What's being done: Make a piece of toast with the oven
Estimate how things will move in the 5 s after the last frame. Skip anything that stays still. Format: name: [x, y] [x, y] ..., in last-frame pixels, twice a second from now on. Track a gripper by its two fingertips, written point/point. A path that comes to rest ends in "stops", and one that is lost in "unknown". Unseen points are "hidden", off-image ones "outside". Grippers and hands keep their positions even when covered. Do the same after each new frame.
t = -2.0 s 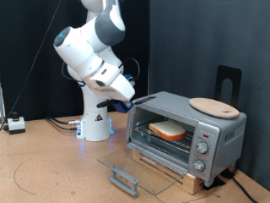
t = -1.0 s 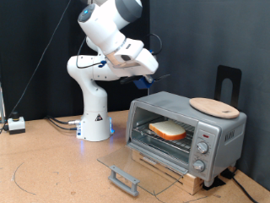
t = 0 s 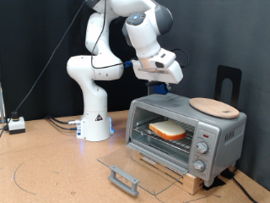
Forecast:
black fork with blue grip block: [161, 88] [164, 94] [165, 96] stops
gripper: [167, 89]/[158, 87] [171, 95]/[161, 94] [178, 91]/[163, 90] [180, 75]/[165, 76] [165, 85]/[155, 84] [144, 89]/[134, 87] [125, 88]/[116, 87] [119, 93]/[113, 89] [102, 111]/[103, 96] [98, 120]/[108, 104] [89, 136]/[99, 118]

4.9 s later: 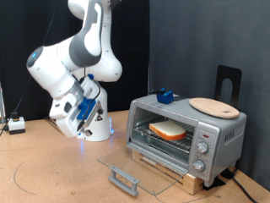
glass oven door with gray handle: [140, 169] [140, 169] [140, 169] [140, 169] [140, 169] [140, 168] [142, 161] [145, 155] [150, 147] [155, 140] [160, 135]
gripper: [90, 133]/[101, 115] [90, 137]/[100, 117] [89, 148]/[99, 128] [90, 159]/[100, 138] [95, 164]/[104, 144] [103, 163]/[111, 142] [105, 150]/[109, 128] [116, 144]/[119, 122] [119, 130]/[120, 109] [128, 118]/[127, 98] [140, 111]/[138, 92]

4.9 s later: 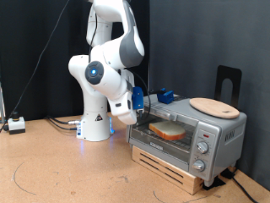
gripper: [137, 113]/[136, 94] [139, 107]/[139, 87] [120, 117]/[125, 97] [116, 116]/[122, 95] [109, 130]/[117, 108] [120, 125]/[127, 102] [134, 129]/[138, 105] [136, 139]/[140, 114] [145, 153]/[148, 127] [151, 151]/[153, 125] [167, 162]/[170, 138]

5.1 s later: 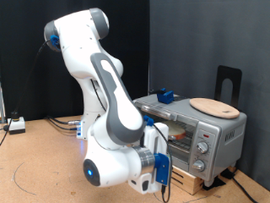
gripper: [170, 166]/[173, 141] [181, 180]/[184, 155] [178, 183]/[181, 158] [174, 186]/[178, 161] [182, 185]/[185, 161] [194, 183]/[196, 159] [199, 181]/[201, 157] [199, 174]/[201, 163] [200, 169]/[201, 166] stops

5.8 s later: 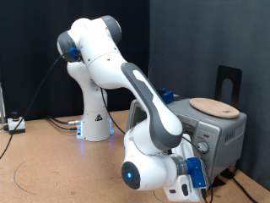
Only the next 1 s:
gripper: [201, 167]/[200, 164] [201, 171]/[201, 167] [199, 178]/[197, 157]

